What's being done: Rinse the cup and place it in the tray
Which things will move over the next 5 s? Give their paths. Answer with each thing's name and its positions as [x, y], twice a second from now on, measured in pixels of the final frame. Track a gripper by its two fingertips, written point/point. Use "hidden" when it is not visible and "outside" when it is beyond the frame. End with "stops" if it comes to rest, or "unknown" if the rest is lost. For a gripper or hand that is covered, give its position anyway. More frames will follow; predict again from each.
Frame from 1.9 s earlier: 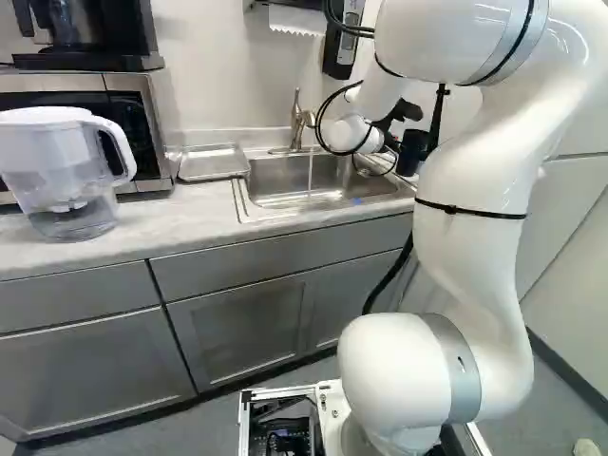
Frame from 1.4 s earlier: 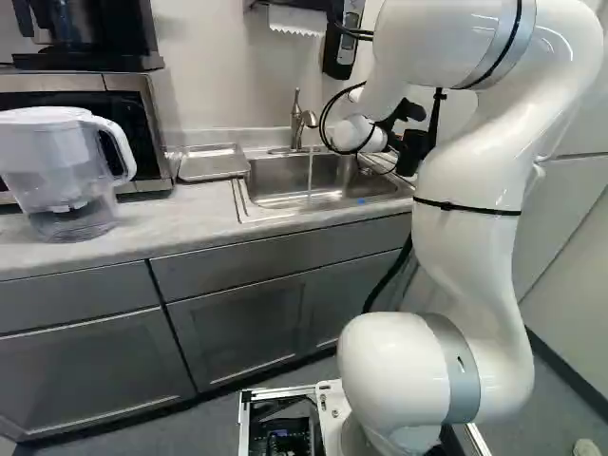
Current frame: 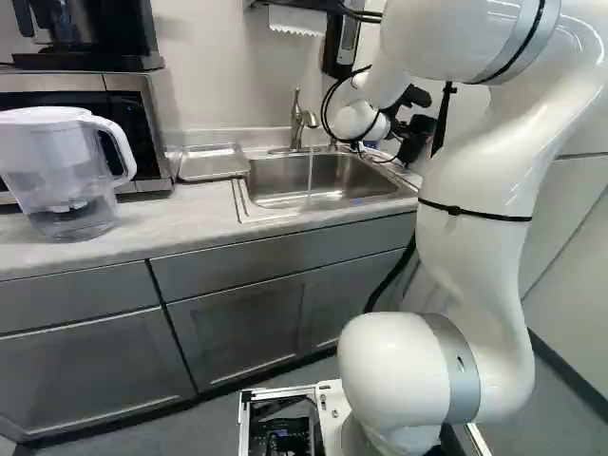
dark navy cup: [416, 139] [406, 124] [393, 110] [379, 101] [367, 103] [361, 106] [359, 113] [356, 119] [354, 123] [353, 126] [352, 128]
robot gripper: [427, 139]/[410, 129] [418, 123]/[399, 115] [407, 109]/[387, 102] [392, 99]/[371, 93] [378, 99]/[357, 95] [371, 102]/[351, 99] [370, 107]/[350, 105] [367, 112]/[347, 110] [363, 115]/[343, 113] stops

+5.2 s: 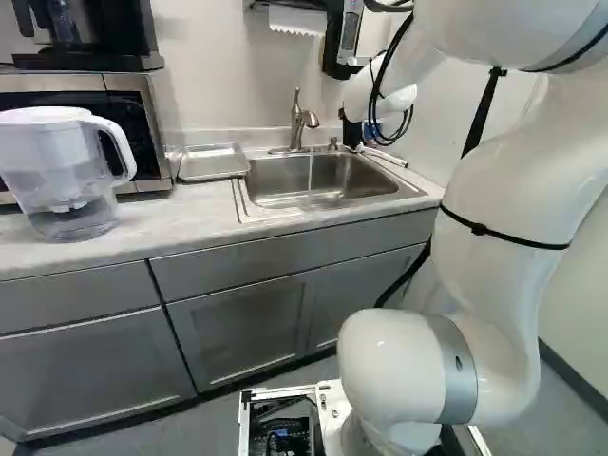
dark navy cup: [352, 128] [351, 133] [348, 139] [345, 145] [341, 151] [336, 155] [331, 159] [322, 159] [315, 160] stops
robot gripper: [362, 119]/[341, 117] [360, 125]/[339, 123] [358, 131]/[336, 130] [355, 138]/[333, 136] [352, 143]/[330, 142] [347, 147]/[325, 146] [342, 150]/[320, 150] [333, 151]/[311, 151] [326, 151]/[303, 151] stops

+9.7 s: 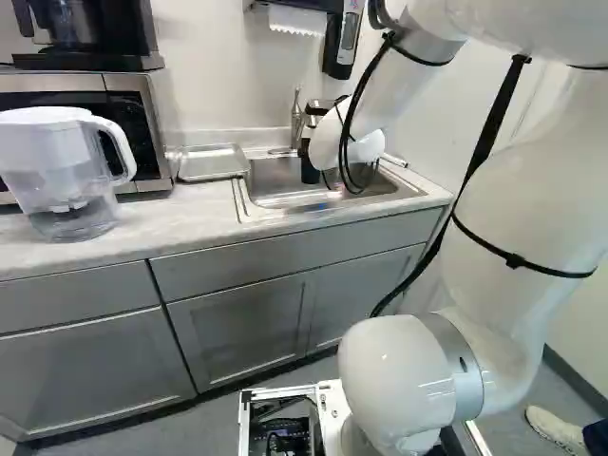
dark navy cup: [311, 161] [302, 162] [294, 163] [289, 155] [283, 145] [276, 133] [270, 125] [265, 123] [263, 123] stops
robot gripper: [322, 153]/[299, 153] [314, 154]/[290, 154] [306, 155]/[281, 156] [302, 147]/[277, 148] [296, 136]/[271, 137] [289, 123]/[264, 124] [283, 116]/[257, 116] [280, 115]/[254, 113] [279, 118]/[254, 108] [278, 123]/[257, 103] [275, 125]/[260, 100]

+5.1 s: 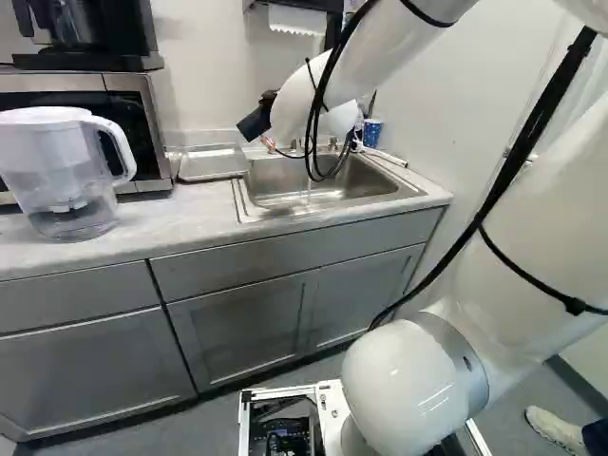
robot gripper: [275, 125]/[261, 100] [273, 126]/[267, 98] [270, 126]/[272, 98] [267, 125]/[277, 99] [264, 124]/[279, 101] [264, 124]/[279, 101] [268, 125]/[275, 99] [271, 125]/[271, 98] [274, 125]/[268, 99] [277, 123]/[265, 100] [281, 121]/[263, 102]

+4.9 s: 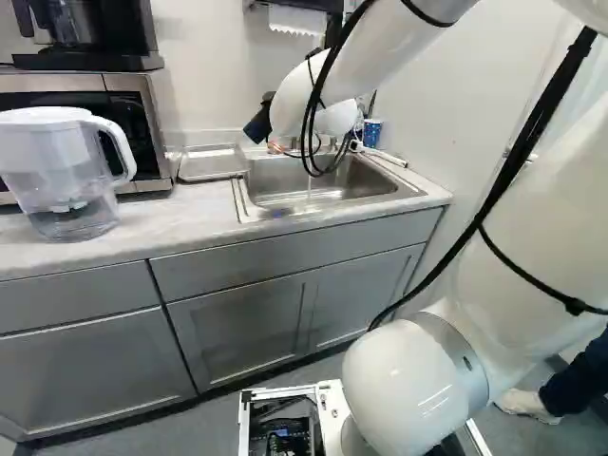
dark navy cup: [265, 120] [267, 121] [270, 122] [273, 122] [272, 122] [262, 120] [250, 120] [242, 122] [233, 123] [230, 126] [224, 130]
robot gripper: [280, 122]/[263, 102] [283, 119]/[261, 105] [284, 116]/[260, 108] [285, 114]/[260, 112] [284, 113]/[259, 114] [274, 112]/[248, 113] [262, 112]/[236, 113] [253, 113]/[227, 115] [244, 115]/[218, 117] [241, 117]/[214, 119] [236, 123]/[208, 124]

